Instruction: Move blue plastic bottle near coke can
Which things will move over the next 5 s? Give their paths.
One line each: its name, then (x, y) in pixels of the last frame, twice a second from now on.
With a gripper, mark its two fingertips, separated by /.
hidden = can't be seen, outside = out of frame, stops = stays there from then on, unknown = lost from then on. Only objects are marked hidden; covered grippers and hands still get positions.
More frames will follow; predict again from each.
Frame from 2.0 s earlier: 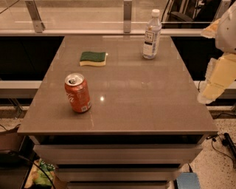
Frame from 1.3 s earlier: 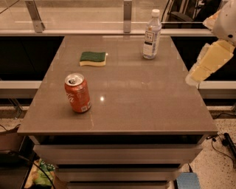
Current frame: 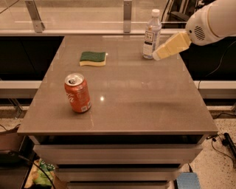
robot gripper: (155, 56)/(190, 24) (150, 51)/(185, 23) (149, 51)/(184, 22) (147, 44)/(181, 20) (146, 36)/(178, 18) (140, 35)/(171, 20) (136, 37)/(166, 23) (136, 38)/(162, 25) (141, 36)/(155, 28) (142, 35)/(152, 28) (142, 35)/(151, 28)

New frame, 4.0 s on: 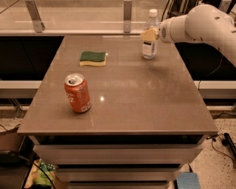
clear plastic water bottle: (151, 35) (149, 35) (149, 35) (148, 35) (147, 35) (145, 36) stops
robot gripper: (141, 36)/(155, 28) (142, 35)/(152, 28) (142, 35)/(151, 28) (142, 35)/(151, 28) (141, 35)/(150, 29) (139, 36)/(149, 29) (133, 38)/(152, 27) (129, 39)/(154, 25) (131, 38)/(150, 27) (133, 37)/(146, 29) (134, 37)/(145, 30)

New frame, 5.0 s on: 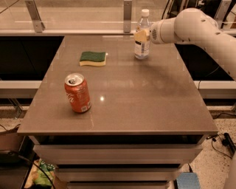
clear plastic water bottle: (143, 36) (142, 36) (143, 35) (149, 32) (148, 35) (144, 40) (139, 45) (132, 53) (127, 60) (118, 66) (113, 68)
robot gripper: (134, 37)/(145, 30) (133, 37)/(144, 30) (134, 35)/(145, 28) (139, 33)/(150, 26) (137, 36)/(149, 28) (133, 41)/(145, 32) (128, 47)/(141, 37) (121, 56)/(134, 45) (115, 63)/(128, 52) (106, 70)/(119, 58) (101, 73)/(114, 61)

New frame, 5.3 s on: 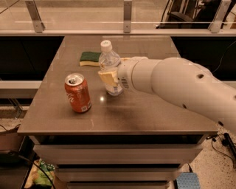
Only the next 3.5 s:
clear plastic water bottle: (111, 69) (109, 70) (106, 71) (104, 72) (102, 75) (101, 76) (100, 76) (99, 76)
red coke can: (78, 93) (78, 93) (78, 93) (78, 93) (78, 93) (78, 93) (78, 93) (70, 97)
robot gripper: (99, 75)/(112, 62) (96, 75)/(110, 63) (94, 75)/(108, 63) (91, 76)/(106, 65) (89, 79)/(104, 68) (88, 79)/(103, 67) (86, 79)/(102, 67) (74, 90)/(123, 59)

